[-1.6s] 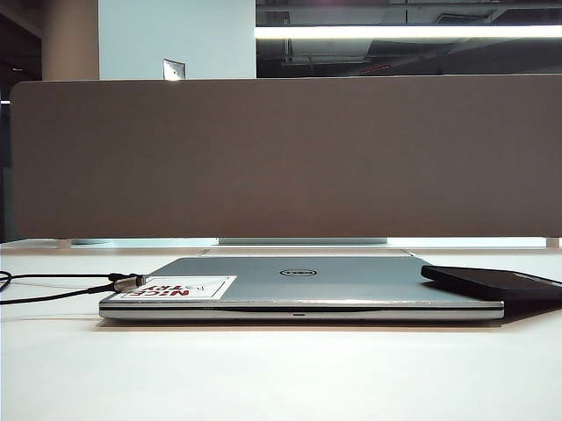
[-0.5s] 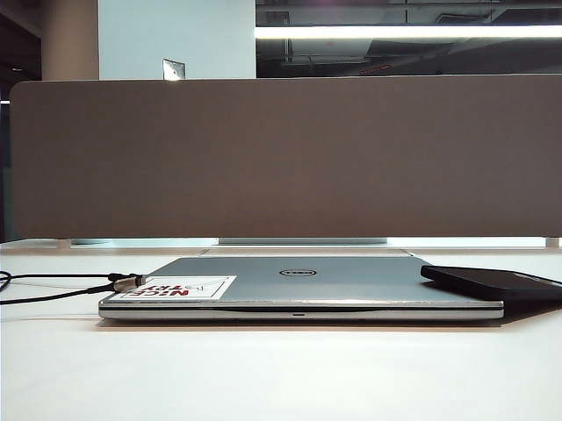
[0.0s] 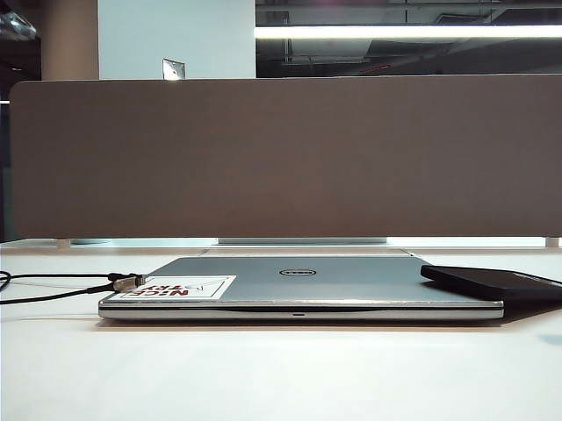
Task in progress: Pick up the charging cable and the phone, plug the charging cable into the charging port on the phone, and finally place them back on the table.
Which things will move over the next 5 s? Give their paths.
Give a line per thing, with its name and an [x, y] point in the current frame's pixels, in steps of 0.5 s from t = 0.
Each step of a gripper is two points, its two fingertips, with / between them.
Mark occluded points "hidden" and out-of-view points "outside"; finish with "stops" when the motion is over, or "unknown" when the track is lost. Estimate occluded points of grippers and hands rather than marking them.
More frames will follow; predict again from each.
robot's left gripper: [33, 37]/[37, 36] [64, 115]/[68, 116] [76, 163]/[79, 164] [85, 188]/[88, 188] [85, 214]/[88, 215] [70, 209]/[100, 239] [75, 228]/[90, 269] [77, 234]/[84, 279] [101, 243]/[107, 291] [102, 248]/[106, 295] [101, 258]/[103, 307]
robot's right gripper: outside outside outside [557, 62]/[557, 62] [543, 57]/[543, 57] [544, 60]/[545, 60] [544, 60]/[545, 60] [544, 60]/[544, 60] [543, 58]/[544, 58] stops

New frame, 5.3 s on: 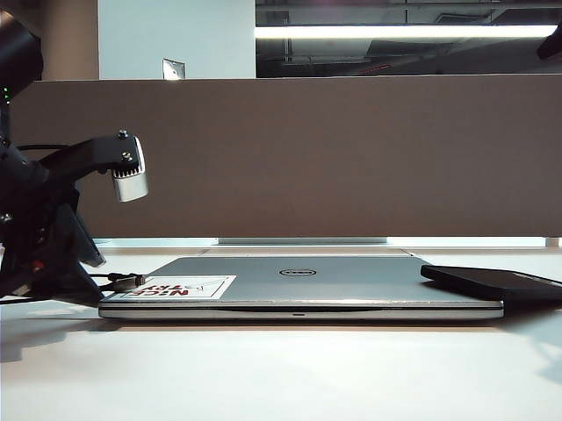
black charging cable: [77, 289] [78, 289] [78, 290] [77, 295] [77, 287] [76, 249] [87, 230] [103, 245] [105, 269] [108, 285] [109, 282]
robot's left gripper: [102, 262]/[102, 302] [102, 271]/[102, 294] [102, 274]/[102, 293] [100, 292]/[100, 296] [102, 280]/[102, 283] [107, 218]/[109, 221] [176, 172]/[179, 173] [237, 118]/[241, 116] [197, 202]/[201, 202] [203, 233]/[207, 233] [204, 232]/[208, 231]
robot's right gripper: [543, 54]/[543, 54] [543, 54]/[543, 54] [543, 54]/[543, 54] [539, 47]/[540, 47] [539, 46]/[540, 47] [539, 47]/[540, 47] [539, 47]/[540, 47] [560, 72]/[560, 72] [552, 134]/[552, 134] outside [556, 225]/outside

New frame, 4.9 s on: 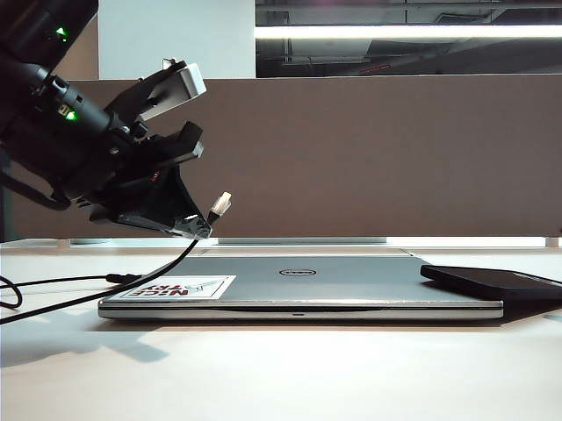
black smartphone: [495, 283] [495, 283] [494, 283] [481, 269] [466, 253] [442, 231] [434, 219] [482, 227] [540, 240] [529, 279] [528, 281]
robot's right gripper: outside [533, 253]/outside [517, 266]/[552, 314] [499, 263]/[517, 291] [504, 269]/[506, 271] [494, 242]/[496, 244] [455, 214]/[457, 216] [513, 183]/[516, 184] outside outside outside

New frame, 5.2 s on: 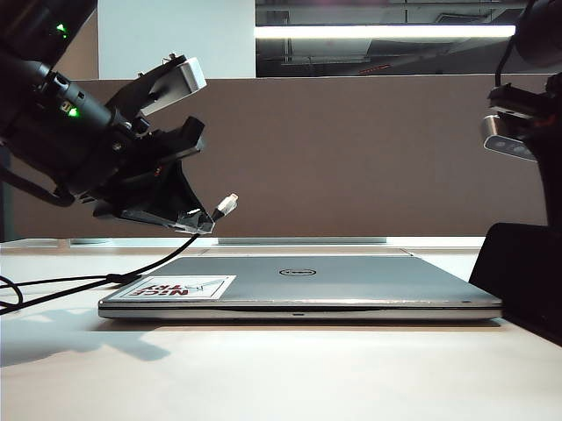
black charging cable: [111, 277] [111, 277] [111, 277] [111, 277] [111, 277] [111, 275] [122, 279] [123, 280] [123, 281] [122, 282] [121, 277]
black smartphone: [528, 282] [528, 282] [528, 283] [526, 283] [526, 282] [514, 249] [417, 144] [380, 148] [353, 159] [325, 159] [312, 155]
robot's left gripper: [207, 226]/[211, 225] [207, 226]/[211, 225] [207, 226]/[211, 225] [207, 225]/[211, 225] [207, 226]/[211, 225] [208, 222]/[212, 221] [254, 215]/[258, 213] [257, 212]/[262, 210] [258, 212]/[262, 209] [263, 215]/[267, 212] [276, 192]/[279, 187]
robot's right gripper: outside [549, 245]/outside [543, 255]/outside [531, 268]/[552, 273] [528, 283]/[547, 289] [528, 274]/[533, 276] [398, 137]/[401, 140] [364, 137]/[366, 140] [342, 155]/[343, 158] [317, 152]/[318, 156] [304, 149]/[305, 153]

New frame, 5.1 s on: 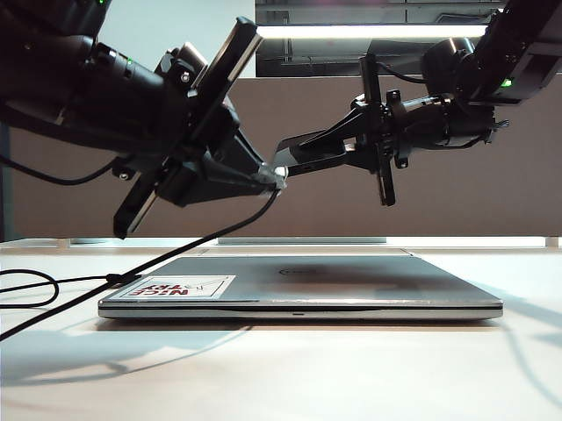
black charging cable: [121, 275] [126, 278] [128, 280] [127, 280] [127, 281] [130, 284] [129, 284] [130, 288] [128, 282] [130, 285] [143, 296]
black smartphone: [310, 153] [303, 156] [296, 155] [296, 154] [296, 153] [296, 154] [294, 156] [290, 155] [289, 155] [294, 160] [320, 177]
robot's left gripper: [278, 188]/[282, 183] [293, 192]/[297, 187] [296, 181]/[300, 176] [296, 183]/[299, 178] [293, 182]/[296, 177] [297, 182]/[300, 176] [295, 181]/[298, 176] [291, 183]/[294, 178] [276, 193]/[295, 161] [268, 204]/[302, 150] [267, 206]/[301, 157]
robot's right gripper: [301, 149]/[302, 153] [288, 153]/[288, 157] [287, 148]/[287, 153] [287, 148]/[287, 153] [287, 149]/[287, 154] [287, 151]/[288, 155] [287, 152]/[288, 156] [282, 151]/[283, 155] [281, 149]/[282, 154] [283, 151]/[284, 156] [309, 170]/[310, 174]

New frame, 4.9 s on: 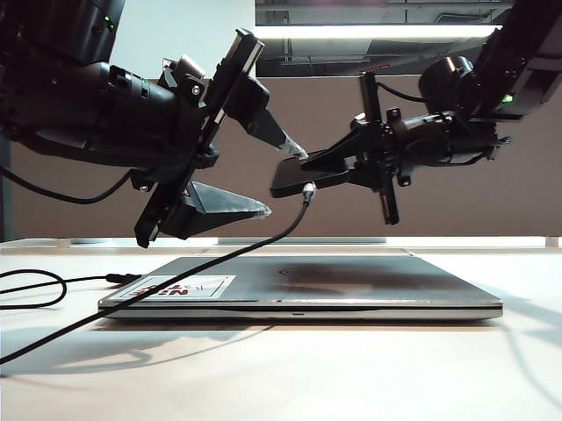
black charging cable: [137, 291] [163, 311] [188, 331] [220, 348] [230, 354] [231, 355] stops
black smartphone: [309, 174] [359, 187] [409, 201] [441, 228] [447, 247] [449, 258] [451, 264] [453, 271] stops
robot's left gripper: [267, 208]/[302, 155] [249, 174]/[252, 171] [234, 167]/[237, 164] [234, 167]/[237, 164] [234, 167]/[237, 164] [234, 167]/[237, 164] [234, 167]/[237, 164] [234, 167]/[237, 164] [228, 145]/[231, 142] [202, 119]/[206, 117] [199, 113]/[203, 111]
robot's right gripper: [301, 167]/[302, 171] [333, 177]/[334, 181] [389, 192]/[391, 197] [428, 232]/[431, 236] [430, 248]/[433, 252] [427, 250]/[433, 257] [424, 246]/[456, 280] [447, 230]/[484, 256] [482, 190]/[482, 191] [497, 80]/[497, 80] [522, 70]/[522, 70]

